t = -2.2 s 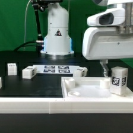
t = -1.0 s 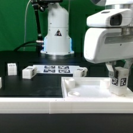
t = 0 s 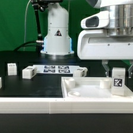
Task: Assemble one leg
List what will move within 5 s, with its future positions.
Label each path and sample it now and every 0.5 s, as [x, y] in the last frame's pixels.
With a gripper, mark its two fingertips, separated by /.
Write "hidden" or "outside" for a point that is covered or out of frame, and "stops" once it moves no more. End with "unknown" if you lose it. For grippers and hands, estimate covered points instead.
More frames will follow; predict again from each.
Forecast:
gripper: [113, 77]/[125, 77] [113, 76]/[124, 78] [108, 76]/[132, 79] [107, 77]/outside [109, 78]/[132, 76] [111, 78]/[130, 75] [116, 77]/[125, 76] [112, 77]/[124, 77] [113, 76]/[125, 77] [114, 76]/[123, 78] [108, 75]/[130, 78]

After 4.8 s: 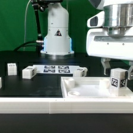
gripper: [111, 75]/[127, 78] [106, 75]/[132, 78] [109, 76]/outside [108, 77]/[132, 76] [115, 77]/[125, 76] [114, 76]/[125, 76] [113, 76]/[125, 77] [113, 75]/[123, 77] [115, 75]/[122, 77] [114, 74]/[123, 78] [107, 74]/[128, 78]

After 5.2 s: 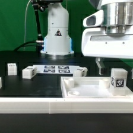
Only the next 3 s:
white table leg with tags: [119, 82] [119, 82] [119, 82] [118, 83] [113, 83] [107, 82] [103, 82]
white square tabletop: [95, 89] [95, 89] [95, 89] [95, 89] [92, 89] [87, 88] [84, 87]
gripper: [106, 74]/[130, 77] [103, 76]/[130, 77] [104, 76]/[131, 77] [110, 77]/[125, 77] [110, 76]/[122, 77] [101, 75]/[112, 77] [94, 74]/[112, 78]

